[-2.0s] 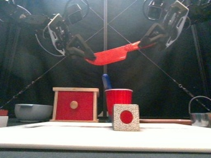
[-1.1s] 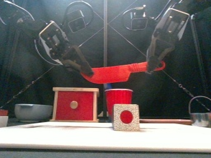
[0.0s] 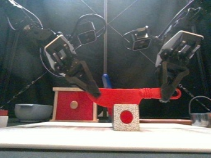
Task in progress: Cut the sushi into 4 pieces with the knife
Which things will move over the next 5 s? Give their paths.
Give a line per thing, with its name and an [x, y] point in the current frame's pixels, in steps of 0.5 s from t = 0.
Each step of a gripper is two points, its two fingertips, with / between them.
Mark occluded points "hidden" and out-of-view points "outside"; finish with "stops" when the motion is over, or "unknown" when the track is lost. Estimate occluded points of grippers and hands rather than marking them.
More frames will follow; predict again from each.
red plastic knife: [131, 97] [132, 97] [132, 97] [131, 97] [131, 104] [129, 114] [127, 113] [125, 105] [128, 92] [129, 94] [130, 94]
left gripper: [99, 97]/[98, 95] [100, 96]/[99, 94] [99, 97]/[98, 95] [98, 98]/[97, 96] [97, 106]/[96, 104] [97, 116]/[96, 115] [97, 115]/[96, 114] [95, 108]/[94, 107] [94, 94]/[94, 92] [95, 97]/[95, 95] [96, 97]/[95, 96]
right gripper: [164, 102]/[163, 99] [166, 105]/[165, 102] [166, 104]/[165, 102] [167, 103]/[165, 101] [167, 111]/[166, 108] [165, 120]/[164, 118] [161, 119]/[160, 117] [158, 108]/[156, 106] [163, 98]/[162, 96] [166, 97]/[165, 95] [169, 98]/[167, 96]

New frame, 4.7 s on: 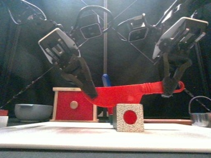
red plastic knife: [129, 94] [130, 94] [132, 94] [134, 95] [133, 104] [135, 115] [133, 114] [130, 105] [128, 92] [133, 90] [136, 91]
toy sushi roll: [128, 117] [128, 118] [129, 118] [131, 118] stops
left gripper: [96, 98]/[95, 96] [96, 97]/[95, 95] [97, 96]/[96, 94] [98, 97]/[97, 96] [96, 109]/[95, 107] [97, 117]/[97, 116] [99, 118]/[98, 116] [96, 109]/[96, 108] [94, 97]/[93, 96] [95, 97]/[95, 95] [97, 95]/[96, 94]
right gripper: [167, 97]/[166, 95] [170, 99]/[168, 97] [173, 100]/[171, 98] [176, 102]/[174, 100] [175, 108]/[173, 106] [179, 122]/[177, 120] [172, 119]/[170, 117] [166, 109]/[164, 107] [164, 94]/[162, 92] [175, 92]/[173, 90] [181, 95]/[179, 93]

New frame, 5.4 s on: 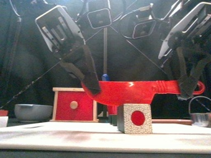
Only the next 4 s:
red plastic knife: [138, 91] [138, 91] [139, 91] [139, 95] [140, 110] [138, 114] [136, 114] [133, 110] [129, 96]
toy sushi roll: [134, 118] [135, 119] [136, 118] [137, 118] [139, 119] [139, 119] [139, 119] [139, 118] [137, 118]
left gripper: [98, 94]/[97, 92] [98, 93]/[97, 91] [99, 92]/[99, 90] [99, 99]/[98, 97] [97, 116]/[97, 114] [97, 119]/[96, 117] [97, 119]/[97, 117] [96, 112]/[99, 109] [99, 89]/[104, 86]
right gripper: [185, 99]/[182, 97] [185, 99]/[183, 97] [188, 99]/[185, 97] [189, 101]/[186, 99] [192, 115]/[189, 113] [188, 120]/[185, 118] [181, 121]/[178, 119] [176, 117]/[173, 115] [171, 107]/[169, 105]

